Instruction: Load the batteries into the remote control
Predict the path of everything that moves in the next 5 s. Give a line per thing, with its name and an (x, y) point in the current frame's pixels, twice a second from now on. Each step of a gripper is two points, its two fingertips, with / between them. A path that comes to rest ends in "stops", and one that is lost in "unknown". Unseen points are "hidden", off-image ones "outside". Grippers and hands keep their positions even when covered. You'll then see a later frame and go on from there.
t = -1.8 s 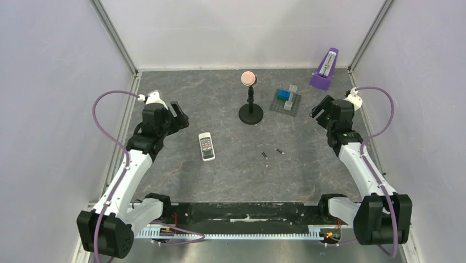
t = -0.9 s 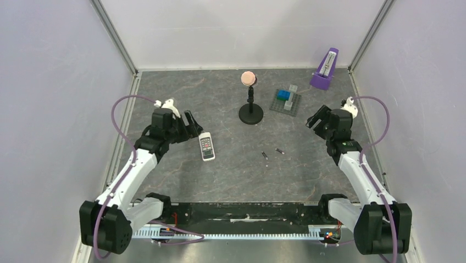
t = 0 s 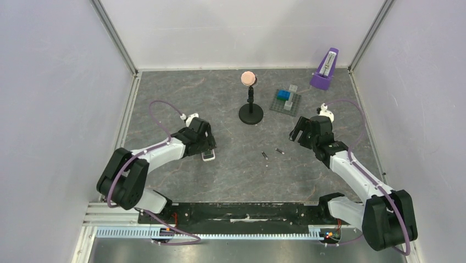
white remote control: (207, 146) (207, 146) (214, 141) (220, 136) (222, 133) (223, 135) (227, 131) (230, 131) (229, 134) (224, 130) (223, 127)
robot's left gripper: (199, 150)/(213, 145) (200, 146)/(212, 143) (206, 145)/(216, 143) (219, 132)/(229, 134) (220, 128)/(229, 133) (221, 130)/(229, 139) (215, 128)/(226, 142) (219, 128)/(226, 147) (225, 133)/(227, 141) (222, 132)/(223, 135) (220, 122)/(222, 123)
robot's right gripper: (291, 134)/(307, 140) (288, 134)/(305, 140) (277, 134)/(293, 137) (245, 131)/(258, 128) (232, 121)/(245, 121) (226, 126)/(232, 128) (232, 125)/(234, 127) (238, 124)/(239, 127) (233, 128)/(234, 132) (234, 122)/(238, 140) (253, 114)/(266, 118)

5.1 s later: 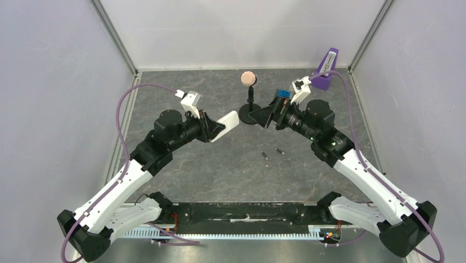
white remote control: (224, 126) (231, 140) (233, 142) (233, 145) (232, 145) (231, 147) (229, 147) (227, 144) (222, 145) (216, 147) (212, 150)
white battery cover: (233, 119) (245, 136) (248, 139) (249, 142) (248, 142) (247, 146) (248, 146) (244, 142) (238, 144) (230, 146) hidden
robot's left gripper: (222, 125)/(225, 126) (235, 142)/(237, 142) (236, 141)/(237, 140) (233, 144)/(233, 144) (232, 144)/(232, 144) (230, 145)/(231, 146) (228, 145)/(228, 145) (225, 142)/(226, 142) (220, 145)/(222, 145) (216, 144)/(218, 144) (211, 148)/(213, 148)
robot's right gripper: (250, 113)/(264, 113) (245, 141)/(254, 133) (246, 141)/(248, 138) (245, 142)/(245, 139) (244, 142)/(244, 141) (244, 145)/(244, 144) (244, 145)/(244, 144) (241, 141)/(242, 140) (240, 137)/(241, 137) (237, 141)/(239, 141) (235, 147)/(242, 148)

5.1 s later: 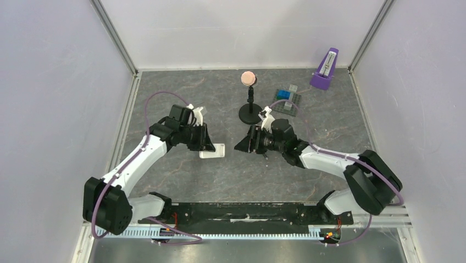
white remote control: (212, 150) (221, 150) (222, 143) (221, 141) (217, 141) (210, 145) (202, 147) stops
robot's left gripper: (212, 149)/(214, 149) (222, 149)/(223, 150) (224, 141)/(225, 141) (221, 132)/(223, 132) (223, 138)/(224, 137) (221, 143)/(222, 142) (200, 142)/(203, 142) (199, 142)/(201, 141) (201, 140)/(203, 140) stops
robot's right gripper: (235, 148)/(243, 148) (231, 148)/(236, 145) (231, 141)/(231, 141) (231, 137)/(230, 136) (227, 140)/(228, 140) (231, 142)/(234, 140) (248, 142)/(258, 141) (268, 147)/(279, 145) (278, 145)/(284, 144) (277, 147)/(279, 147) (276, 150)/(278, 149)

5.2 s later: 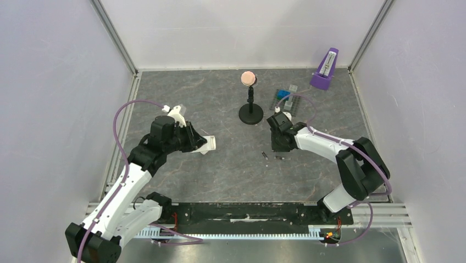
white remote control: (202, 144) (203, 145) (204, 145) (204, 144) (204, 143) (208, 142) (214, 143) (215, 146) (214, 148) stops
small black battery: (280, 158) (279, 158) (279, 157) (279, 157) (280, 153) (284, 143) (261, 137) (233, 142) (226, 144) stops
robot's left gripper: (203, 141)/(205, 140) (204, 142)/(206, 141) (205, 141)/(207, 141) (205, 140)/(207, 140) (203, 140)/(206, 140) (207, 139)/(210, 138) (216, 138)/(217, 138) (215, 142)/(216, 143) stops
robot's right gripper: (275, 149)/(280, 150) (273, 158)/(279, 162) (279, 156)/(282, 162) (280, 155)/(281, 159) (280, 156)/(281, 156) (289, 141)/(289, 141) (257, 135)/(257, 135) (226, 143)/(226, 142) (227, 136)/(227, 136) (225, 139)/(226, 138) (224, 140)/(225, 139)

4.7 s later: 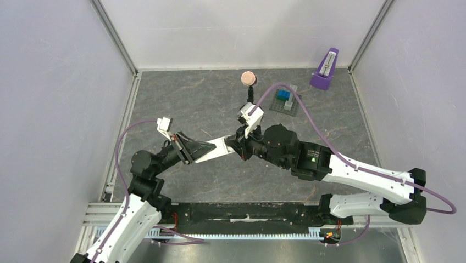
small black battery: (228, 145) (225, 144) (223, 144) (222, 143) (222, 143) (221, 141) (221, 139) (221, 137) (220, 138) stops
robot's left gripper: (215, 144)/(215, 144) (213, 144)/(213, 145) (212, 145)/(211, 145) (212, 144)/(212, 144) (212, 144)/(212, 144) (211, 143)/(211, 143) (209, 140)/(209, 141) stops
robot's right gripper: (226, 139)/(227, 139) (223, 140)/(223, 140) (221, 142)/(222, 142) (221, 143)/(222, 142) (221, 142)/(224, 140) (217, 146)/(226, 139) (227, 130)/(244, 127) (219, 136)/(230, 140) (216, 131)/(224, 138) stops

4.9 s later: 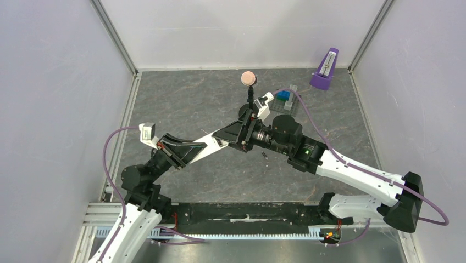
white remote control: (207, 147) (207, 145) (203, 141) (201, 140) (198, 144) (200, 149) (201, 150) (206, 150) (214, 150) (219, 150) (220, 150)
small black battery: (219, 141) (219, 138) (216, 133) (212, 130) (208, 135) (210, 142) (212, 144) (217, 144) (226, 146) (232, 146) (232, 147)
small black battery: (265, 155) (265, 155) (265, 155) (265, 155) (265, 155) hidden (265, 155) (265, 155) (255, 149) (243, 148) (236, 148)
robot's left gripper: (206, 140)/(205, 142) (206, 139)/(206, 140) (204, 135)/(204, 136) (200, 133)/(200, 133) (196, 141)/(197, 140) (198, 147)/(200, 145) (201, 146)/(203, 145) (204, 145)/(205, 144) (216, 147)/(217, 147) (220, 147)/(221, 146) (221, 146)/(221, 146)
robot's right gripper: (214, 133)/(221, 139) (215, 132)/(219, 137) (216, 133)/(219, 136) (218, 130)/(225, 137) (244, 135)/(255, 137) (262, 154)/(271, 150) (265, 154)/(271, 151) (266, 154)/(267, 154) (257, 147)/(258, 147) (242, 146)/(243, 146) (236, 149)/(237, 149)

